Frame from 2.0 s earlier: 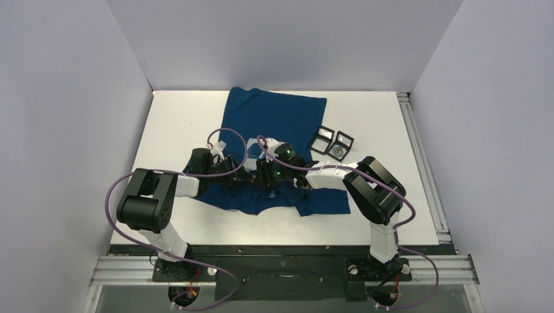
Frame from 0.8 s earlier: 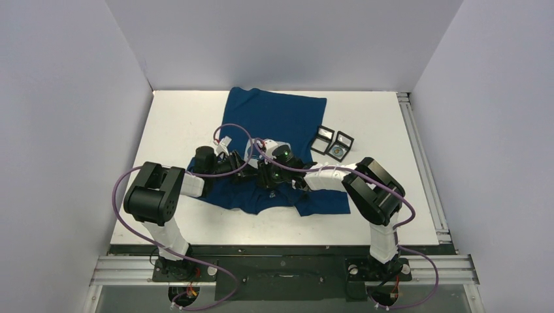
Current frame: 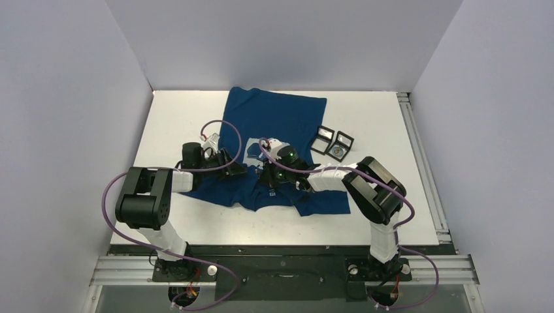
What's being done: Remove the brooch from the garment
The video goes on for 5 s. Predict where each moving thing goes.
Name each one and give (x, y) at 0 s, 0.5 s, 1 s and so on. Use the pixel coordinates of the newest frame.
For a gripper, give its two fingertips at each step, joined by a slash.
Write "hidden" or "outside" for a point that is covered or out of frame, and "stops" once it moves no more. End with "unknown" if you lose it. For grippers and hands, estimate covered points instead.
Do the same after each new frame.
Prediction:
left gripper: (247, 172)/(247, 168) (254, 177)/(254, 174) (258, 181)/(258, 177) (259, 181)/(259, 177) (250, 175)/(250, 171) (245, 168)/(245, 165) (249, 169)/(249, 166) (253, 172)/(253, 169) (254, 172)/(254, 169) (252, 171)/(252, 167) (249, 169)/(249, 166)
right gripper: (260, 181)/(264, 185) (261, 180)/(265, 185) (261, 178)/(264, 182) (261, 176)/(263, 180) (261, 176)/(263, 179) stops

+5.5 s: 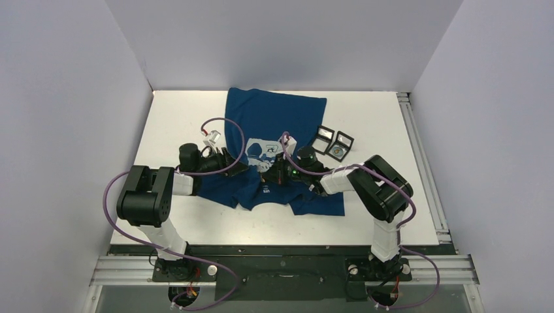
left gripper: (248, 169)/(248, 165) (248, 168)/(248, 164) (246, 166)/(246, 163) (246, 167)/(246, 164) (255, 176)/(255, 172) (264, 183)/(263, 178) stops
right gripper: (261, 176)/(263, 180) (265, 180)/(267, 184) (271, 179)/(274, 184) (275, 174)/(277, 177) (274, 175)/(276, 178) (272, 177)/(273, 181) (271, 178)/(273, 181) stops

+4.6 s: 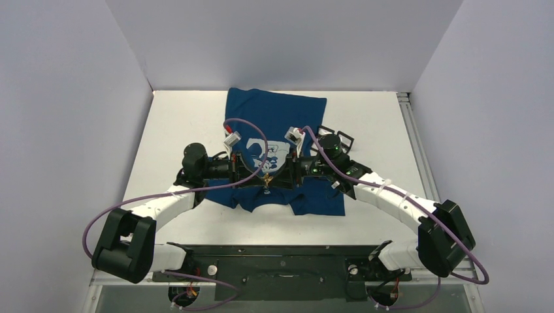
left gripper: (266, 183)/(265, 180) (266, 182)/(265, 179) (266, 182)/(265, 178) (267, 182)/(266, 178) (267, 182)/(266, 178) (267, 182)/(266, 179) (261, 176)/(261, 172) (254, 167)/(254, 164) (249, 161)/(249, 158) stops
right gripper: (269, 178)/(271, 186) (268, 178)/(270, 184) (267, 176)/(268, 179) (268, 175)/(270, 178) (269, 173)/(271, 177) (271, 175)/(273, 178) (287, 166)/(289, 170) (308, 156)/(311, 159) (320, 146)/(324, 149) stops

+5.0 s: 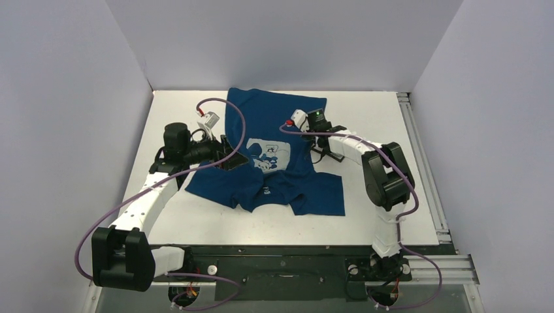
blue printed T-shirt: (269, 155) (269, 155) (269, 155) (269, 155) (268, 155) (258, 159) (247, 166) (245, 169) stops
left gripper: (247, 161)/(247, 157) (247, 161)/(247, 157) (231, 164)/(236, 158) (205, 170)/(212, 168) (209, 175)/(215, 173) (180, 176)/(187, 173) (163, 179)/(169, 176) (169, 183)/(176, 179) (215, 198)/(224, 194) (260, 223)/(269, 219) (264, 232)/(274, 228)
right gripper: (317, 144)/(320, 146) (313, 145)/(319, 148) (302, 150)/(311, 155) (307, 161)/(318, 170) (311, 181)/(328, 189) (304, 188)/(326, 196) (302, 197)/(327, 204) (304, 192)/(327, 200) (282, 147)/(293, 159) (278, 138)/(287, 152) (277, 136)/(287, 150)

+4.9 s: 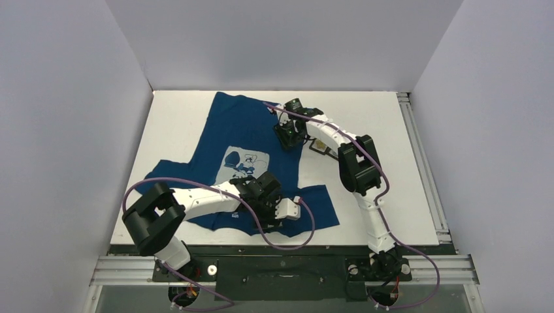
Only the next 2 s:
left gripper: (265, 231)/(274, 227) (255, 242)/(268, 239) (238, 195)/(254, 193) (191, 149)/(202, 142) (177, 152)/(188, 147)
right gripper: (277, 137)/(287, 150) (278, 131)/(287, 146) (279, 124)/(287, 139) (327, 118)/(337, 127) (370, 153)/(377, 161)

